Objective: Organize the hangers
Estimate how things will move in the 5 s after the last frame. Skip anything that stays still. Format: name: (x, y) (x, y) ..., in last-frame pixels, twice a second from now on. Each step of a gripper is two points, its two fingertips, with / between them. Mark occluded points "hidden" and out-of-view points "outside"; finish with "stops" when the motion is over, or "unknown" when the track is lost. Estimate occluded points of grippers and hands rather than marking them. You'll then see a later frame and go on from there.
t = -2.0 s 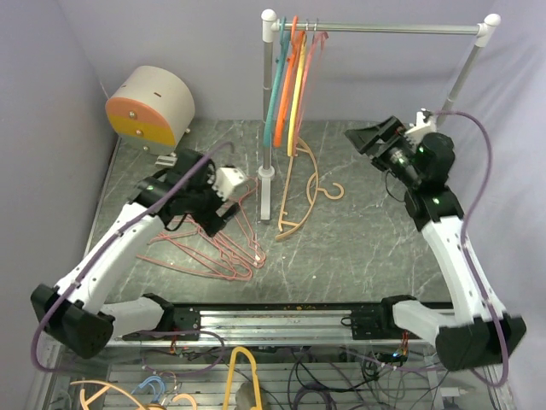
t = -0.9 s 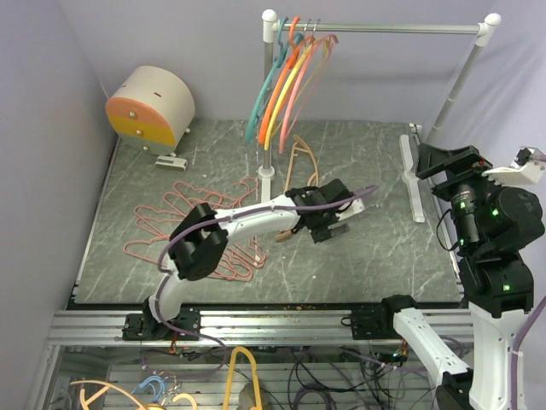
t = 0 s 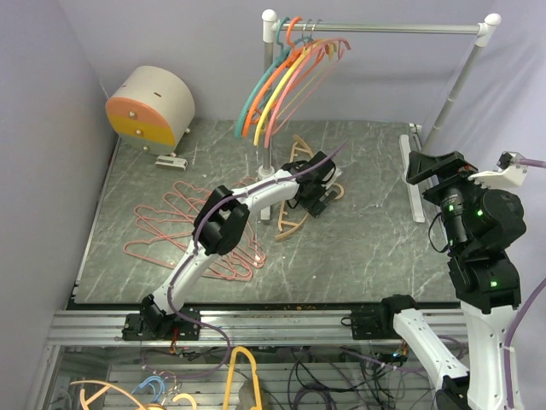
beige plastic hanger: (303, 189) (308, 192) (322, 187) (336, 166) (343, 159) (348, 160) (354, 163) (363, 162) (354, 138) (339, 98) (323, 87)
robot's left gripper: (300, 200)/(317, 216) (308, 212)/(308, 212) (323, 199)/(323, 200) (335, 168)/(335, 168) (343, 166)/(343, 166) (348, 168)/(348, 168) (353, 174)/(353, 174) (350, 163)/(360, 165) (319, 112)/(338, 138) (113, 47)/(159, 53) (80, 105)/(120, 105)
robot's right gripper: (413, 151)/(439, 167) (414, 156)/(440, 171) (385, 204)/(407, 214) (343, 221)/(356, 224) (333, 207)/(342, 206) (331, 194)/(339, 191) (327, 186)/(329, 185) (331, 187)/(333, 186) (327, 171)/(328, 171) (314, 121)/(315, 121) (304, 109)/(304, 109)

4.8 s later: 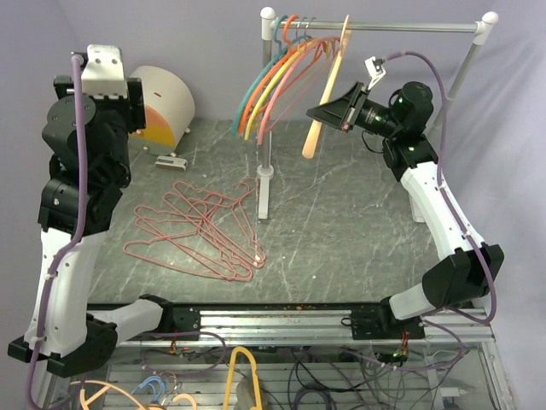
beige plastic hanger: (328, 89) (314, 85) (310, 84) (321, 97) (313, 92) (303, 86) (300, 86) (302, 84) (299, 85) stops
pink wire hanger: (227, 214) (227, 214) (227, 214) (227, 214) (227, 214) (227, 214) (227, 214) (226, 214) (222, 209) (215, 213) (214, 220)
robot's left gripper: (85, 89)/(127, 90) (69, 119)/(110, 116) (110, 130)/(147, 141) (180, 161)/(196, 182) (201, 169)/(209, 189) (204, 167)/(210, 185) (199, 175)/(203, 192) (200, 186)/(202, 194) (196, 188)/(196, 188) (176, 188)/(176, 188) (175, 194)/(175, 194)
robot's right gripper: (308, 112)/(308, 112) (297, 102)/(297, 103) (292, 105)/(292, 105) (305, 123)/(307, 121) (311, 172)/(320, 170) (332, 167)/(344, 165) (336, 171)/(348, 169) (337, 171)/(349, 169) (337, 179)/(350, 178) (326, 227)/(333, 223) (277, 253)/(286, 238)

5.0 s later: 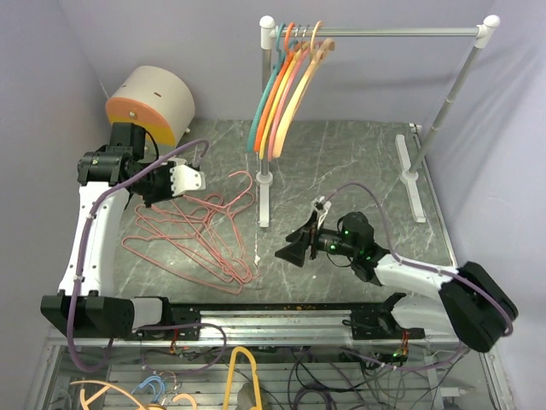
beige plastic hanger: (301, 89) (302, 90) (302, 91) (302, 91) (302, 91) (302, 91) (302, 91) (303, 88) (311, 75) (305, 83) (305, 85)
pink wire hanger: (214, 220) (215, 221) (217, 221) (225, 224) (265, 229) (317, 204) (344, 143) (339, 92) (349, 73) (349, 80) (354, 98)
robot's left gripper: (175, 195)/(175, 195) (176, 197)/(176, 197) (178, 196)/(178, 196) (180, 194)/(181, 202) (174, 162)/(188, 199) (163, 153)/(187, 189) (150, 148)/(182, 178) (144, 149)/(178, 176) stops
robot's right gripper: (275, 253)/(285, 238) (251, 270)/(256, 251) (238, 283)/(240, 269) (247, 274)/(248, 273) (271, 298)/(272, 297) (312, 266)/(313, 266) (350, 211)/(352, 211) (334, 165)/(335, 164) (343, 140)/(344, 140) (342, 149)/(344, 149) (344, 172)/(345, 172)

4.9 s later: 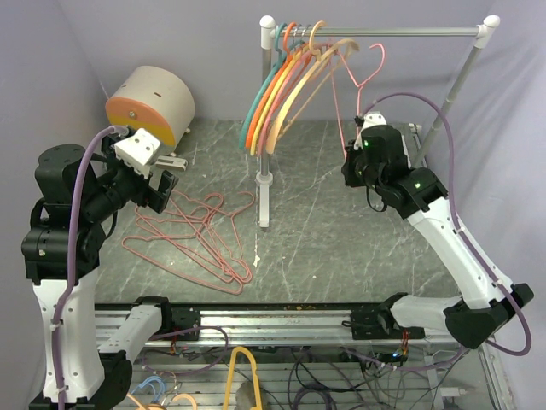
beige plastic hanger: (305, 85) (302, 86) (299, 89) (300, 89) (301, 90) (302, 92) (305, 94) (311, 98) (313, 98) (316, 98) (320, 99)
pink wire hanger: (353, 97) (357, 107) (362, 118) (366, 98) (362, 76) (353, 72) (340, 82) (342, 85) (344, 89) stops
robot's left gripper: (144, 152)/(178, 177) (146, 156)/(179, 179) (144, 154)/(178, 176) (140, 156)/(174, 179) (138, 165)/(172, 188) (142, 168)/(174, 189) (163, 177)/(184, 199) (178, 175)/(189, 195) (194, 180)/(194, 201) (200, 187)/(197, 206) (196, 200)/(196, 201)
robot's right gripper: (344, 169)/(345, 169) (345, 180)/(347, 180) (352, 189)/(354, 189) (362, 174)/(363, 174) (355, 144)/(357, 144) (347, 137)/(349, 137) (337, 142)/(339, 141) (325, 152)/(358, 150) (338, 181)/(372, 183) (340, 183)/(373, 186) (339, 185)/(371, 188)

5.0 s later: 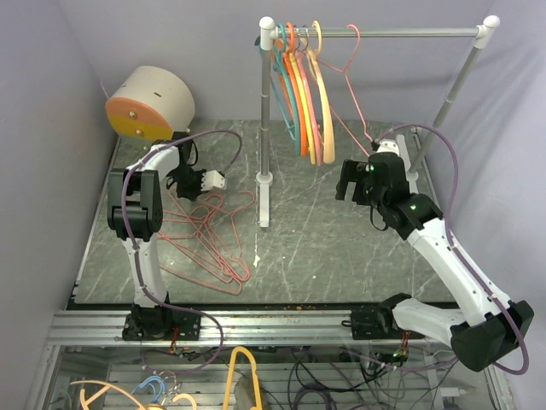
pink wire hanger: (218, 225) (219, 221) (221, 225) (226, 223) (228, 224) (243, 227) (295, 224) (344, 195) (360, 135) (371, 83) (365, 82)
robot's left gripper: (196, 200)/(196, 200) (193, 187)/(193, 187) (191, 190)/(191, 190) (194, 189)/(194, 189) (196, 187)/(196, 187) (196, 158)/(203, 188) (182, 151)/(199, 183) (185, 163)/(203, 192) (179, 176)/(201, 201) (156, 172)/(185, 190) (166, 171)/(187, 190)
robot's right gripper: (338, 186)/(371, 190) (290, 252)/(313, 243) (253, 269)/(267, 255) (233, 286)/(240, 268) (227, 280)/(228, 278) (241, 281)/(242, 280) (288, 269)/(289, 269) (331, 233)/(332, 234) (363, 168)/(365, 168) (361, 137)/(363, 137) (355, 134)/(356, 134)

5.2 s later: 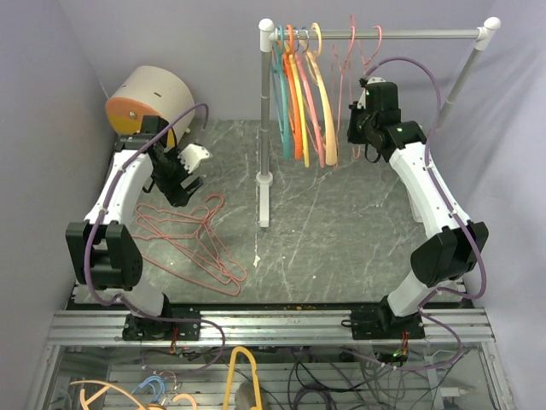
beige plastic hanger: (322, 102) (319, 101) (313, 99) (306, 97) (302, 93) (300, 91) stops
pink wire hanger: (340, 96) (337, 91) (338, 95) (337, 95) (338, 95) (335, 93) (331, 92) (331, 91) (327, 90) (332, 91) (335, 91)
pink wire hanger: (362, 83) (358, 85) (363, 89) (361, 88) (351, 85) (357, 92) (349, 92) (352, 92) stops
pink wire hanger: (189, 252) (189, 252) (189, 252) (190, 250) (198, 243) (202, 246) (206, 243) (221, 239) (265, 225) (324, 195) (362, 167)
robot's left gripper: (172, 183)/(186, 204) (174, 209)/(181, 230) (176, 227)/(181, 244) (179, 235)/(179, 236) (187, 229)/(187, 229) (191, 229)/(191, 229) (197, 224)/(197, 224) (199, 195)/(204, 213) (152, 150)/(179, 170) (125, 148)/(157, 162) (119, 141)/(150, 153)
robot's right gripper: (349, 133)/(351, 133) (331, 136)/(361, 136) (350, 151)/(383, 156) (346, 175)/(377, 178) (281, 254)/(298, 241) (255, 268)/(262, 250) (240, 282)/(241, 274) (250, 282)/(250, 281) (277, 273)/(278, 273) (317, 246)/(318, 247) (356, 205)/(358, 205)

